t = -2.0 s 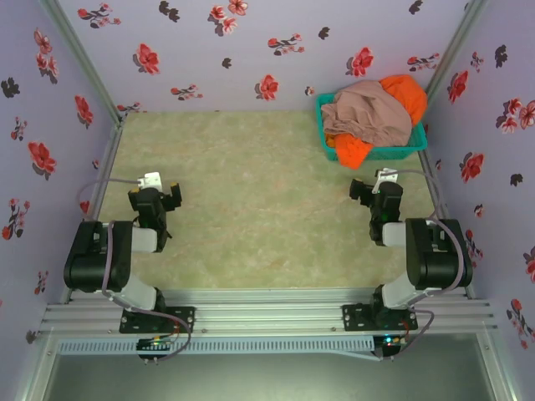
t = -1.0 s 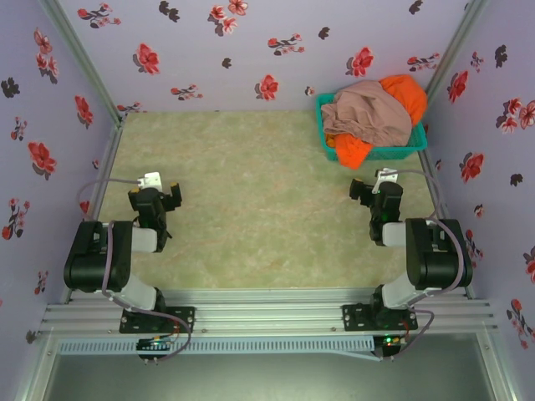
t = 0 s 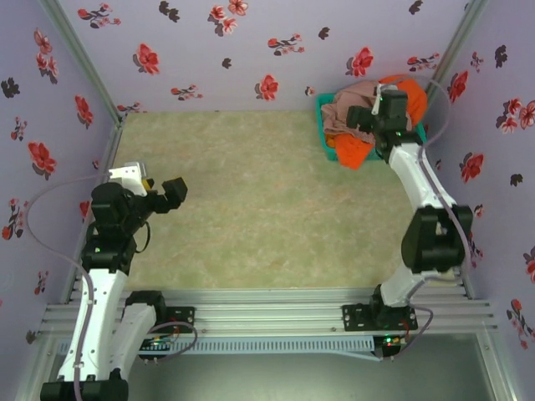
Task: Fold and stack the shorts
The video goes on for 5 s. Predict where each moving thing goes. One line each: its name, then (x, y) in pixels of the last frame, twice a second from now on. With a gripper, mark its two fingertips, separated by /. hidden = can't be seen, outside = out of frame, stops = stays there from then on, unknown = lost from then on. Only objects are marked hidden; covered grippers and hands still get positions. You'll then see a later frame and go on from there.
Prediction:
pink drawstring shorts: (369, 114) (368, 114) (367, 114) (332, 97) (287, 99) (264, 170) (259, 185) (260, 183) (262, 180) stops
robot's left gripper: (153, 180)/(181, 177) (160, 194)/(187, 192) (160, 196)/(187, 194) (159, 196)/(186, 195) (157, 195)/(185, 194) (152, 200)/(179, 192) (175, 226)/(188, 208) (193, 214)/(202, 204) (204, 206)/(204, 206) (196, 177)/(196, 177) (195, 179)/(195, 179)
robot's right gripper: (355, 113)/(384, 117) (352, 107)/(367, 109) (359, 107)/(359, 107) (358, 55)/(358, 55) (293, 49)/(295, 49) (276, 142)/(305, 129) (285, 193)/(312, 180) (291, 201)/(319, 188) (288, 212)/(315, 199) (274, 242)/(293, 223) (261, 234)/(276, 223)

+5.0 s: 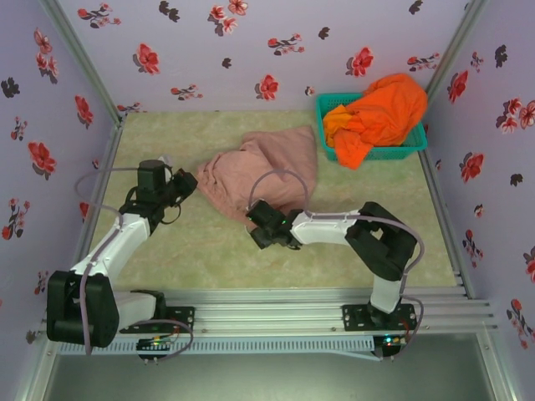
pink drawstring shorts: (261, 177) (238, 165) (174, 158) (221, 186) (266, 211) (269, 211) (273, 211) (262, 209) (237, 207) (237, 207) (239, 202)
robot's left gripper: (195, 179)/(195, 179) (174, 162)/(174, 162) (72, 58)/(72, 57) (233, 64)/(233, 64) (292, 143)/(304, 142) (216, 121)/(241, 112) (225, 173)/(246, 161) (204, 178)/(222, 164) (170, 183)/(187, 166) (154, 177)/(174, 159) (154, 205)/(173, 184)
robot's right gripper: (261, 234)/(276, 223) (248, 218)/(248, 218) (149, 181)/(150, 180) (252, 186)/(252, 186) (330, 235)/(332, 235) (334, 222)/(359, 229) (291, 191)/(318, 194) (282, 187)/(305, 192) (275, 170)/(298, 177) (215, 194)/(238, 195) (224, 171)/(241, 183)

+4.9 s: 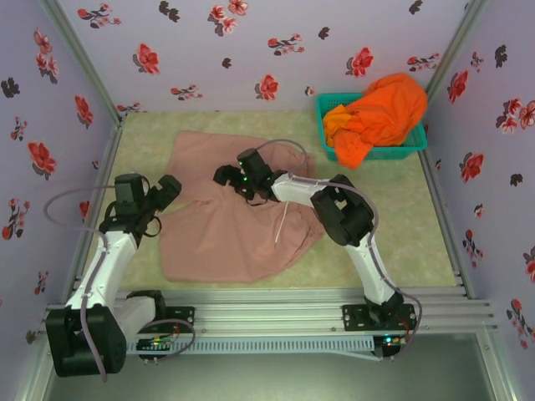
pink drawstring shorts: (237, 206) (247, 186) (247, 186) (247, 186) (247, 186) (247, 185) (247, 185) (247, 185) (247, 184) (245, 184) (241, 190)
robot's left gripper: (154, 204)/(174, 183) (163, 228)/(183, 207) (168, 250)/(183, 235) (183, 241)/(184, 241) (163, 205)/(177, 197) (151, 237)/(173, 222) (162, 264)/(179, 250) (179, 244)/(186, 239) (186, 224)/(186, 224) (167, 241)/(168, 241) (156, 265)/(173, 250)
robot's right gripper: (218, 179)/(237, 189) (241, 150)/(254, 166) (238, 147)/(254, 162) (252, 145)/(274, 155) (272, 174)/(299, 179) (293, 186)/(321, 190) (312, 200)/(336, 206) (313, 210)/(332, 214) stops

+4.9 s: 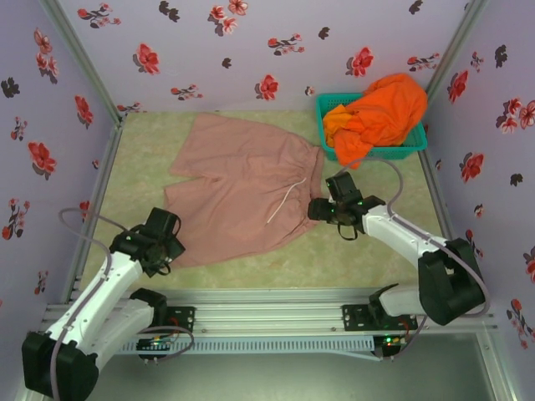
pink drawstring shorts: (241, 190) (240, 190) (239, 190) (238, 190) (238, 188) (238, 187) (237, 177) (233, 185) (234, 193) (244, 196) (249, 196)
robot's left gripper: (156, 263)/(174, 248) (160, 277)/(173, 264) (168, 269)/(175, 263) (172, 254)/(173, 254) (173, 251)/(173, 251) (171, 249)/(172, 249) (142, 218)/(143, 217) (113, 184)/(113, 184) (137, 155)/(138, 154) (173, 145)/(173, 145) (189, 138)/(202, 134)
robot's right gripper: (314, 211)/(333, 213) (314, 209)/(333, 212) (314, 209)/(333, 212) (314, 209)/(328, 211) (303, 216)/(318, 213) (308, 219)/(309, 218) (313, 202)/(313, 202) (310, 198)/(310, 198) (321, 201)/(321, 201) (331, 205)/(331, 205) (337, 199)/(347, 208)

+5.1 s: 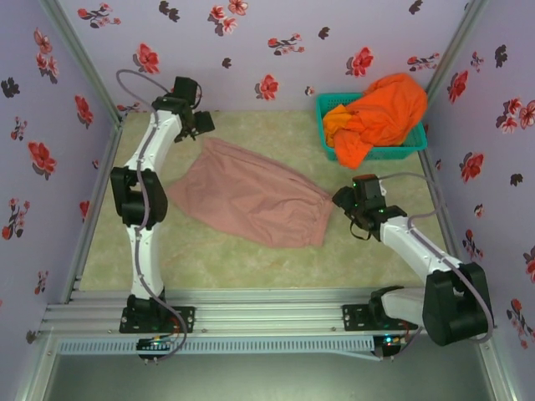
robot's left gripper: (185, 135)/(206, 128) (188, 151)/(212, 138) (194, 182)/(216, 169) (183, 203)/(204, 187) (179, 187)/(199, 171) (189, 209)/(205, 192) (189, 213)/(206, 196) (189, 212)/(206, 196) (182, 179)/(199, 166) (192, 180)/(209, 170) (199, 182)/(215, 174)
robot's right gripper: (340, 197)/(354, 211) (293, 180)/(315, 191) (297, 186)/(318, 199) (300, 184)/(320, 198) (281, 173)/(304, 177) (242, 180)/(264, 183) (245, 166)/(266, 172) (249, 163)/(269, 172) (259, 156)/(282, 159) (318, 189)/(345, 194) (319, 212)/(338, 217)

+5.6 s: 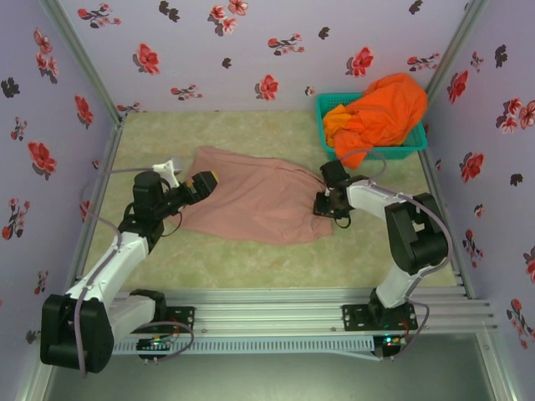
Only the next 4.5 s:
pink drawstring shorts: (253, 197) (257, 198) (276, 202) (301, 208) (311, 215) (310, 219) (302, 222) stops
robot's left gripper: (200, 184)/(216, 176) (199, 184)/(216, 176) (200, 184)/(216, 176) (199, 186)/(216, 178) (199, 191)/(216, 183) (199, 192)/(216, 184) (199, 194)/(216, 186) (211, 194)/(228, 186) (258, 194)/(275, 191) (268, 201)/(281, 200)
robot's right gripper: (319, 212)/(328, 213) (325, 208)/(327, 208) (348, 197)/(349, 197) (380, 180)/(382, 179) (369, 172)/(370, 170) (337, 178)/(338, 177) (288, 204)/(297, 198) (256, 194)/(281, 191) (308, 189)/(332, 199) (322, 186)/(345, 198)

